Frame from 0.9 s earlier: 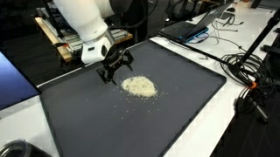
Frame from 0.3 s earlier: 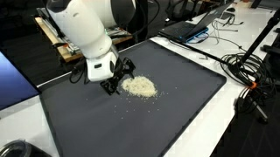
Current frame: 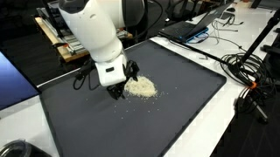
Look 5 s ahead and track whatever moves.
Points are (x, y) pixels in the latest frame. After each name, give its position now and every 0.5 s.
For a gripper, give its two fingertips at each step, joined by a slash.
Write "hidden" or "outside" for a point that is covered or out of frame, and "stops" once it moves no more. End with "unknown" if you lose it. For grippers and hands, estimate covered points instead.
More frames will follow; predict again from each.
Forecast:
gripper: (122, 97)/(134, 81) (133, 100)/(141, 83) (146, 93)/(147, 77) (152, 86)/(149, 70) (158, 79)/(151, 65) (163, 76)/(155, 63) (166, 72)/(159, 60) (168, 69)/(163, 59) (165, 68)/(163, 61) (159, 62)/(160, 56) (149, 59)/(153, 54)

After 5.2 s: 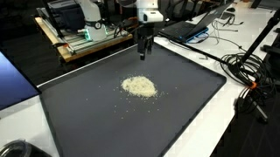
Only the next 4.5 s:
gripper: (143, 60)/(149, 55) (134, 63)/(143, 56) (137, 65)/(146, 57) (130, 71)/(139, 62) (125, 74)/(135, 64) (122, 77)/(132, 66) (120, 79)/(130, 67) (119, 81)/(130, 68) (123, 83)/(135, 69) (126, 78)/(139, 65)

